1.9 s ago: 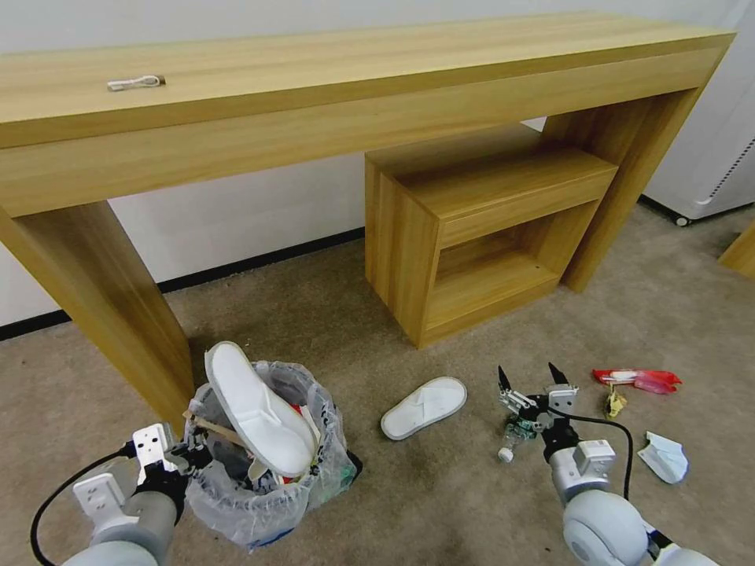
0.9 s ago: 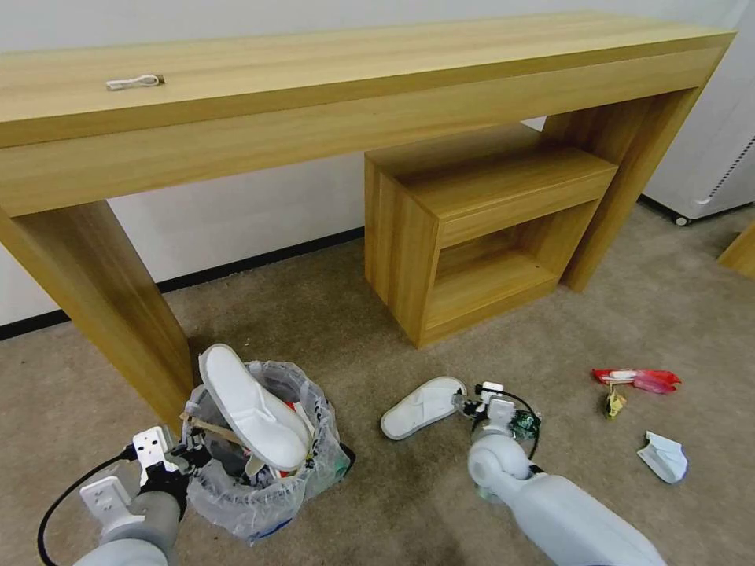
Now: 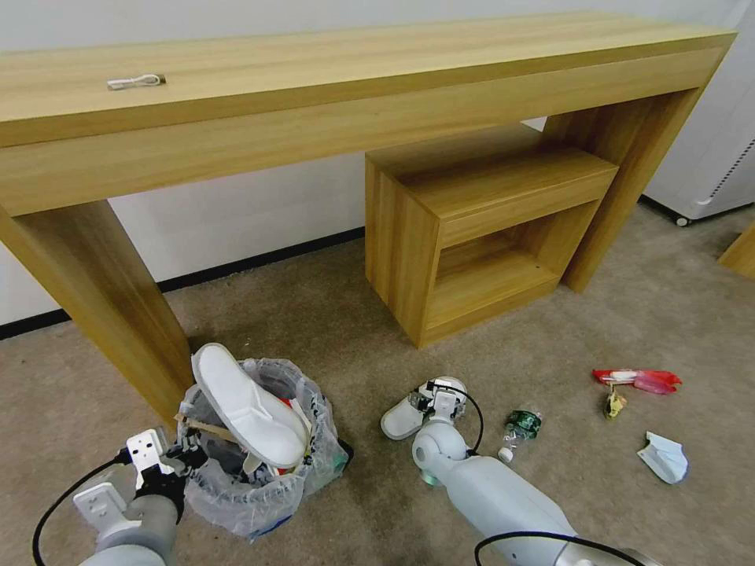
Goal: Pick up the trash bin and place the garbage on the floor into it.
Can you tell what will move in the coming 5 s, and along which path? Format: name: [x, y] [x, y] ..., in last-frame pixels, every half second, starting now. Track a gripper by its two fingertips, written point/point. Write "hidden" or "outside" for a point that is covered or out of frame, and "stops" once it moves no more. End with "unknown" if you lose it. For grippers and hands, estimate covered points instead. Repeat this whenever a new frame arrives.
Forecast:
white slipper: [423, 408] [424, 407] [424, 406] [427, 407] [431, 408] [444, 413] [458, 420] [474, 404] [431, 340] [352, 295] [298, 316]
robot's right gripper: [456, 397]/[420, 388] [457, 402]/[425, 396] [452, 399]/[422, 393] [447, 396]/[416, 391] [457, 401]/[428, 397] [457, 407]/[442, 404] [458, 415]/[458, 415] [483, 394]/[483, 394] [439, 317]/[439, 317] [353, 280]/[352, 280] [301, 320]/[301, 320]

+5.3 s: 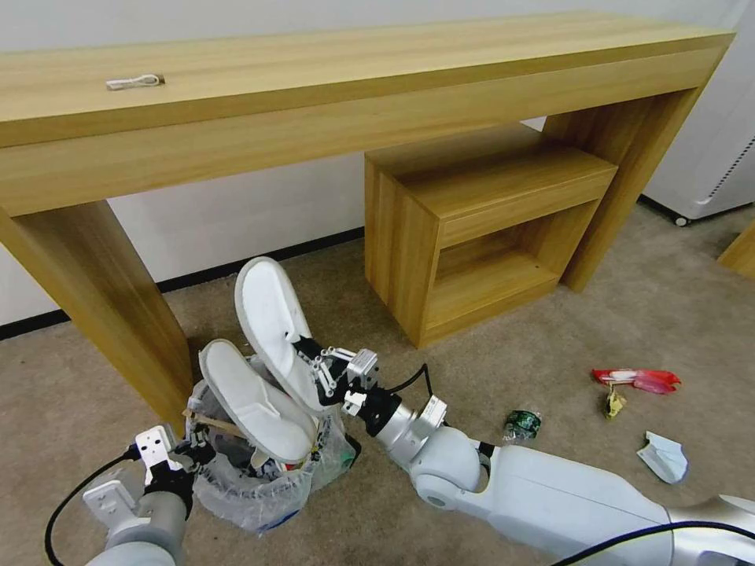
white slipper: [282, 335] [266, 358] [263, 372] [270, 380] [274, 385] [268, 389] [267, 392] [268, 393] [269, 393] [266, 391] [263, 390]
robot's right gripper: [291, 336]/[290, 336] [274, 363]/[274, 363] [262, 375]/[262, 375] [269, 388]/[269, 388] [289, 380]/[278, 394] [310, 354]/[277, 393] [410, 303]/[364, 318] [520, 325]/[473, 317] [558, 332]/[508, 323] [607, 346]/[555, 332] [577, 410]/[531, 389]

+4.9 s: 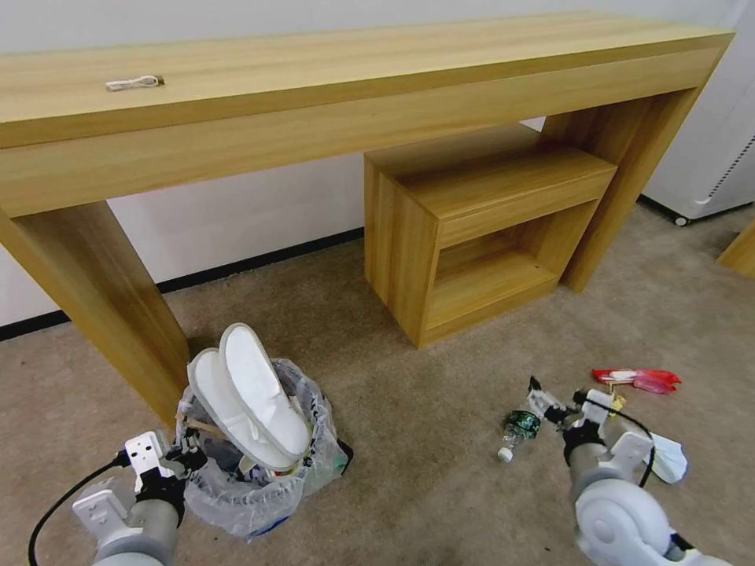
plastic bottle with green label: [520, 429] [520, 429] [520, 429] [520, 429] [522, 429] [528, 426] [485, 372] [429, 304] [371, 262] [304, 323] [269, 373]
robot's right gripper: [581, 396]/[534, 376] [589, 440]/[543, 416] [576, 452]/[534, 433] [545, 446]/[511, 431] [533, 447]/[503, 435] [531, 445]/[518, 440] [519, 395]/[511, 392] [465, 306]/[457, 308] [378, 288]/[371, 294] [307, 363]/[300, 372] [293, 407]/[287, 418]

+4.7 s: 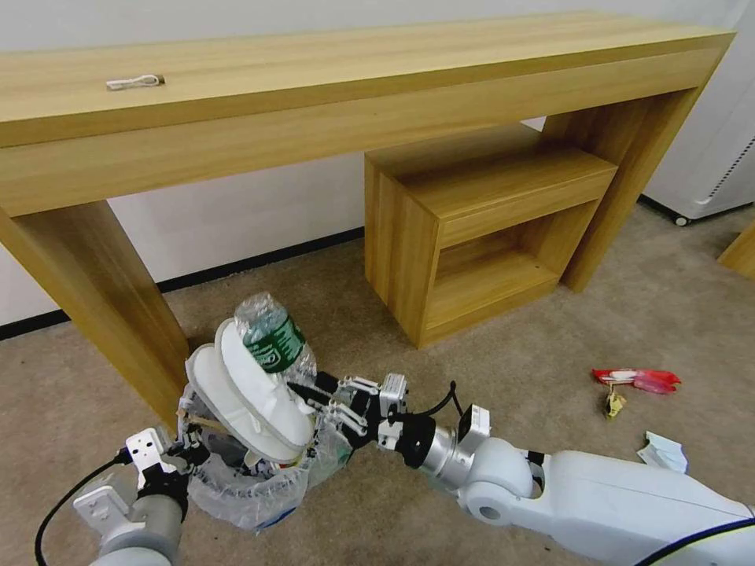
trash bin with plastic liner: [264, 441] [261, 437] [263, 437] [263, 438] [264, 439] [265, 443] [267, 451] [269, 460] [269, 461] [267, 458] [264, 457]
white slipper: [263, 384] [261, 380] [264, 379] [261, 381] [258, 383] [257, 388] [261, 397] [264, 407] stops
white slipper: [242, 403] [241, 400] [244, 400] [243, 398] [242, 396] [243, 398] [248, 408] [252, 418] stops
plastic bottle with green label: [277, 348] [263, 389] [251, 393] [245, 407] [239, 423] [237, 436] [239, 444] [241, 452] stops
robot's left gripper: [198, 421]/[199, 421] [197, 419]/[198, 419] [200, 419]/[201, 418] [196, 417]/[196, 417] [198, 419]/[198, 419] [202, 425]/[203, 425] [198, 438]/[198, 438] [200, 437]/[200, 437] [204, 433]/[205, 433] [201, 433]/[201, 433] [198, 433]/[199, 433]
robot's right gripper: [301, 377]/[295, 387] [290, 414]/[285, 425] [287, 416]/[281, 426] [262, 429]/[256, 440] [275, 408]/[252, 451] [284, 387]/[255, 436] [308, 336]/[273, 374] [476, 304]/[430, 309] [552, 314]/[501, 310] [589, 317]/[533, 311] [603, 322]/[546, 313]

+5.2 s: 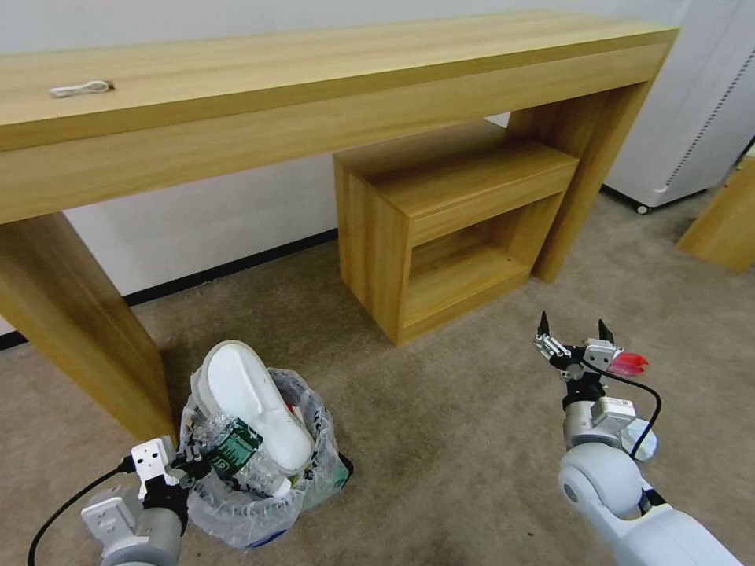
white slipper: [248, 419] [248, 419] [249, 421] [243, 415] [238, 406] [238, 406] [241, 409] [243, 412] [240, 410] stops
robot's right gripper: [602, 322]/[545, 313] [603, 308]/[546, 304] [619, 302]/[556, 298] [626, 294]/[562, 291] [649, 295]/[586, 291] [660, 317]/[597, 313] [663, 313]/[598, 308] [660, 314]/[595, 311] [658, 304]/[591, 303] [649, 302]/[583, 302] [648, 305]/[582, 304]

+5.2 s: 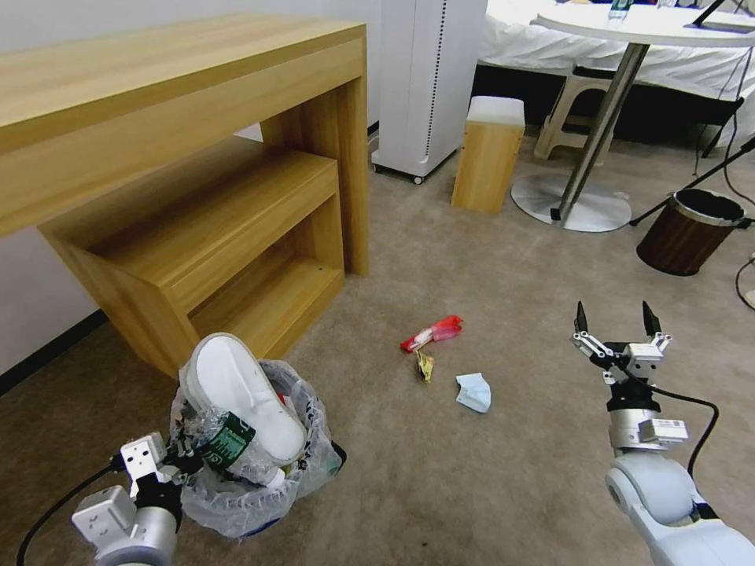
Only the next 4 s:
trash bin with plastic liner: [255, 448] [256, 452] [266, 467] [276, 478] [274, 476] [274, 469] [273, 465] [272, 460] [270, 458]
white slipper: [251, 397] [253, 400] [262, 415] [273, 427] [272, 423] [271, 416] [269, 412] [267, 408] [265, 405]
white slipper: [237, 408] [239, 412] [250, 427] [262, 437] [261, 434] [260, 427] [258, 423] [256, 419] [253, 416]
plastic bottle with green label: [231, 445] [232, 448] [239, 462] [247, 474] [245, 469] [248, 461] [247, 458] [246, 454] [244, 452]
robot's left gripper: [188, 426]/[189, 426] [188, 424]/[189, 424] [198, 441]/[199, 441] [207, 451]/[208, 451] [210, 445]/[210, 445] [209, 439]/[210, 438] [206, 437]/[207, 437] [205, 432]/[206, 432] [202, 430]/[203, 430]
robot's right gripper: [645, 305]/[581, 305] [640, 306]/[576, 307] [627, 312]/[566, 311] [613, 321]/[553, 323] [603, 352]/[550, 367] [583, 404]/[541, 424] [543, 407]/[507, 430] [519, 415]/[487, 441] [520, 427]/[489, 453]

